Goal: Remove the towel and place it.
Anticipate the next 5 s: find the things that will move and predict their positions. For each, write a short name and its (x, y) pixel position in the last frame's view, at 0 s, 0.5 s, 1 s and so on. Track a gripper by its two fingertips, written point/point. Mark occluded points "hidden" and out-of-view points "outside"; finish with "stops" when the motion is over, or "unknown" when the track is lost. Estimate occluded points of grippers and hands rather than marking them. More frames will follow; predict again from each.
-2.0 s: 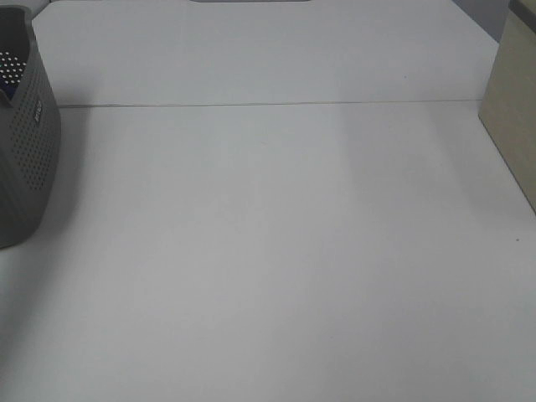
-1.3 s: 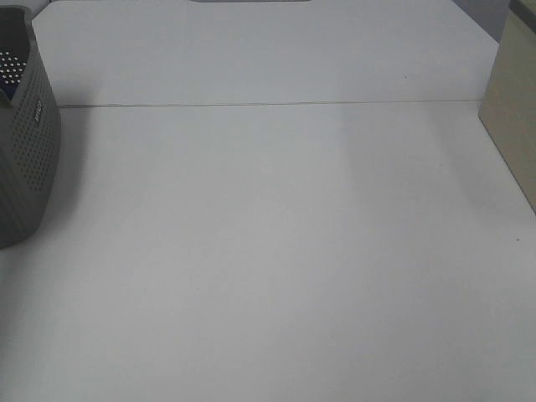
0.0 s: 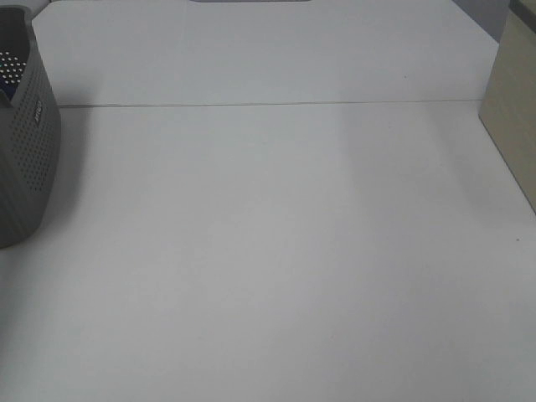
blue towel: (6, 90) (6, 90) (6, 90) (6, 84) (18, 69) (38, 55) (62, 59) (84, 59) (92, 58) (96, 57) (106, 60)
right gripper: outside outside outside outside outside outside (418, 127)/(447, 95) (294, 82)/(318, 55) (204, 42)/(218, 29) (144, 35)/(156, 32) (165, 68)/(168, 65)

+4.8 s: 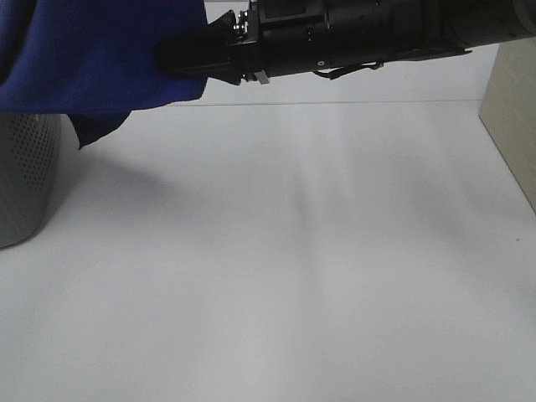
blue towel: (98, 57) (118, 65) (155, 71) (282, 87) (272, 98) (276, 91) (257, 79) (250, 66) (264, 61) (271, 72) (262, 83)
right gripper: (156, 56)/(161, 54) (178, 87)/(180, 82) outside outside outside outside outside outside outside outside outside

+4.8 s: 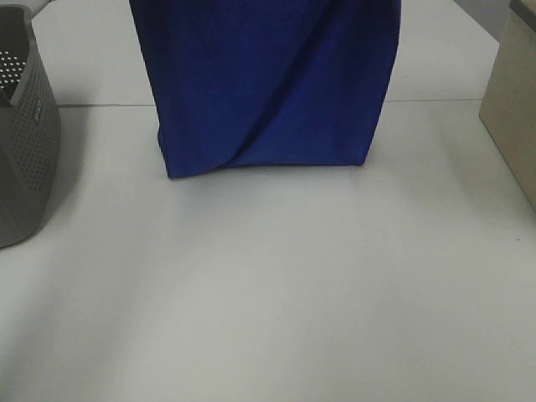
blue towel: (265, 81) (259, 86) (261, 170) (262, 236) (264, 286) (262, 290) (269, 287) stops
left gripper: outside (72, 49)/(69, 52) (30, 181)/(26, 186) outside outside outside outside outside (63, 219)/(24, 224) (132, 115)/(82, 121) (144, 122)/(101, 130)
right gripper: outside (443, 15)/(448, 18) (437, 176)/(443, 180) (448, 304)/(454, 306) (469, 400)/(476, 400) (471, 400)/(491, 400) (462, 396)/(530, 400) (452, 310)/(526, 317) (447, 169)/(509, 181) (434, 80)/(474, 109) (414, 105)/(450, 128)

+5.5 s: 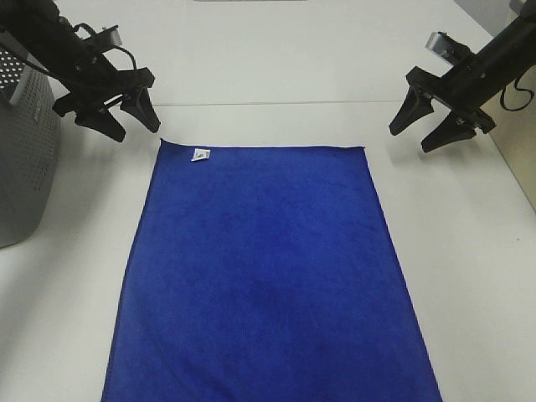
blue towel: (268, 287) (268, 287) (268, 287) (268, 287) (268, 287) (269, 287) (270, 277) (271, 265) (272, 254) stops
left gripper: (156, 130)/(121, 139) (152, 149)/(118, 158) (150, 155)/(116, 163) (168, 154)/(137, 163) (204, 157)/(171, 162) (193, 162)/(187, 165) (196, 132)/(192, 135) (200, 100)/(197, 103) (204, 67)/(201, 71) (204, 64)/(202, 68) (205, 62)/(202, 67)
right gripper: (393, 131)/(425, 149) (388, 147)/(419, 164) (381, 150)/(412, 165) (368, 151)/(400, 164) (332, 157)/(360, 165) (342, 155)/(347, 158) (345, 128)/(348, 132) (347, 100)/(350, 104) (349, 71)/(353, 76) (346, 64)/(350, 69) (344, 64)/(347, 69)

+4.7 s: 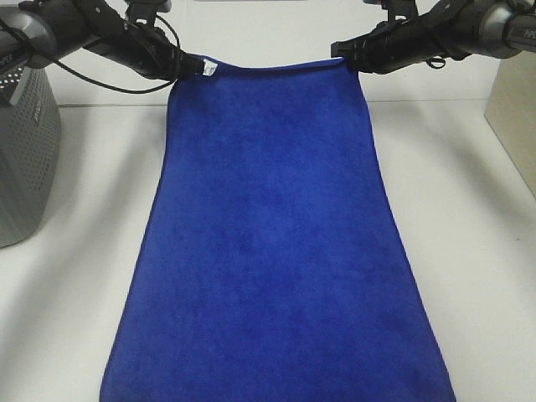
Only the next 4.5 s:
blue towel: (272, 250) (271, 251) (271, 259) (271, 264) stops
left gripper: (204, 64)/(202, 69) (205, 61)/(203, 66) (207, 84)/(204, 88) (206, 90)/(203, 94) (205, 101)/(189, 110) (192, 68)/(143, 63) outside outside outside outside
right gripper: (345, 61)/(348, 66) (343, 65)/(346, 70) (340, 79)/(343, 84) (339, 92)/(344, 97) (327, 106)/(357, 108) (331, 62)/(374, 65) outside outside outside outside

